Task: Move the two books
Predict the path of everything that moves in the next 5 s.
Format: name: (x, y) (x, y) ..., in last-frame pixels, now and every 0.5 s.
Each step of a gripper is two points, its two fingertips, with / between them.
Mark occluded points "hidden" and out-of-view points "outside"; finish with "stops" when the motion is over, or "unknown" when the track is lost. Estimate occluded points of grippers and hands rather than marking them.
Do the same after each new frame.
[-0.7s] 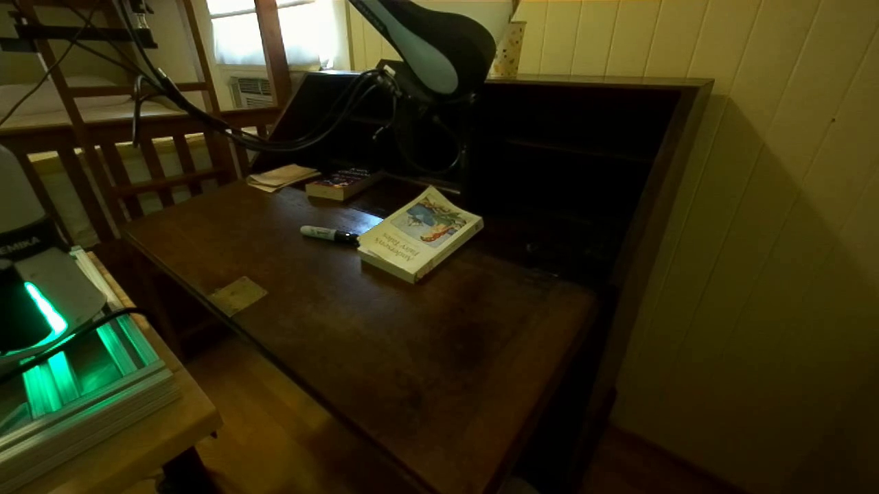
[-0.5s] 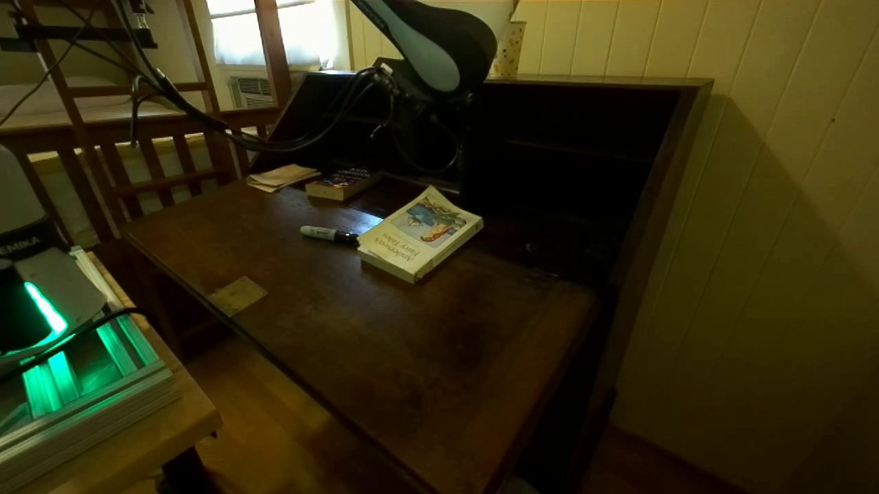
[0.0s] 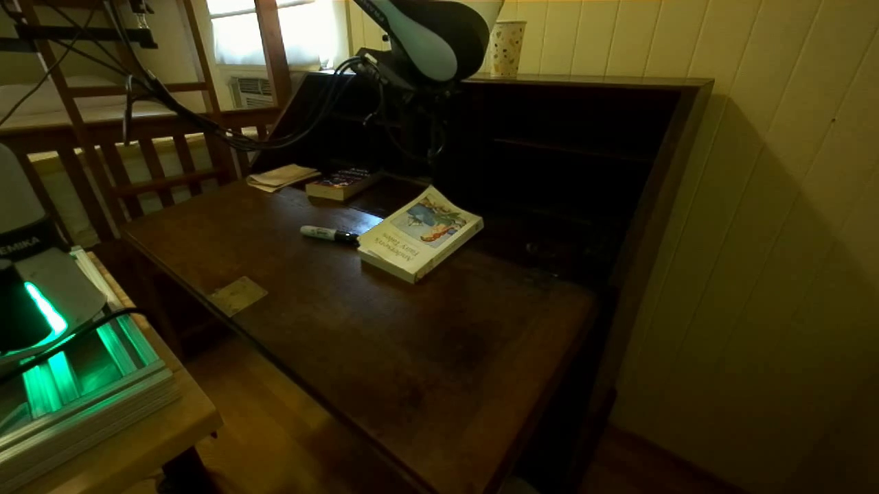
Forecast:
small dark wooden cabinet door: (453, 150) (448, 147) (443, 145) (438, 142) stops
gripper: (442, 129)/(413, 106) (423, 123)/(395, 101) (415, 119)/(386, 97) (407, 117)/(379, 94) (404, 121)/(375, 100) (409, 118)/(379, 100) (414, 113)/(384, 95) (414, 114)/(383, 99) (426, 104)/(394, 97) (437, 98)/(404, 101) (426, 86)/(393, 90)

